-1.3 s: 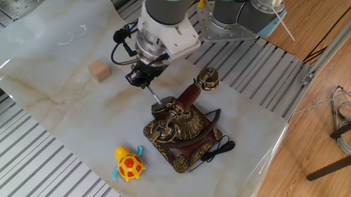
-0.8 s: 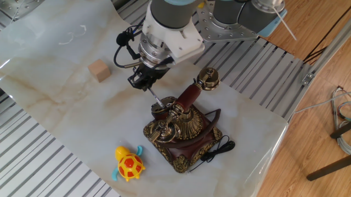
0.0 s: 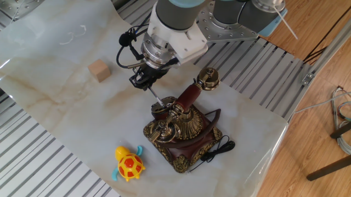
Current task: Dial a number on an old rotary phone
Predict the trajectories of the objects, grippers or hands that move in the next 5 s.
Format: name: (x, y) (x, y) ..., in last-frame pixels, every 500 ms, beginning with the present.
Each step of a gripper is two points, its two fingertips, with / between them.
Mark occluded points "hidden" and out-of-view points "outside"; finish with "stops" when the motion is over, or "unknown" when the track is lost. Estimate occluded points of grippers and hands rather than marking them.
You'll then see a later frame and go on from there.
thin pen: (156, 96) (153, 98) (151, 99) (148, 101) (146, 102) (144, 103) (143, 99) (148, 94) (155, 96) (156, 98) (152, 98)
gripper: (146, 86)/(146, 86) (147, 87)/(146, 88) (145, 90)/(144, 90) (138, 94)/(138, 94) (134, 98)/(134, 98) (132, 98)/(131, 98) (131, 94)/(131, 94) (139, 87)/(139, 87) (145, 88)/(144, 88) (146, 91)/(146, 92) (144, 92)/(144, 92)

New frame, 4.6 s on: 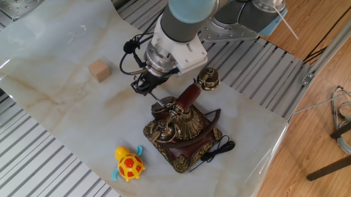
thin pen: (156, 99) (150, 98) (141, 96) (133, 93) (124, 91) (116, 88) (113, 87) (112, 85) (111, 83) (110, 86) (109, 89)
gripper: (146, 92)/(146, 92) (143, 92)/(142, 93) (130, 90)/(130, 90) (128, 87)/(128, 88) (116, 84)/(116, 85) (106, 84)/(106, 84) (104, 80)/(104, 80) (103, 78)/(103, 78) (103, 78)/(103, 78) (111, 76)/(96, 81) (113, 76)/(97, 82)

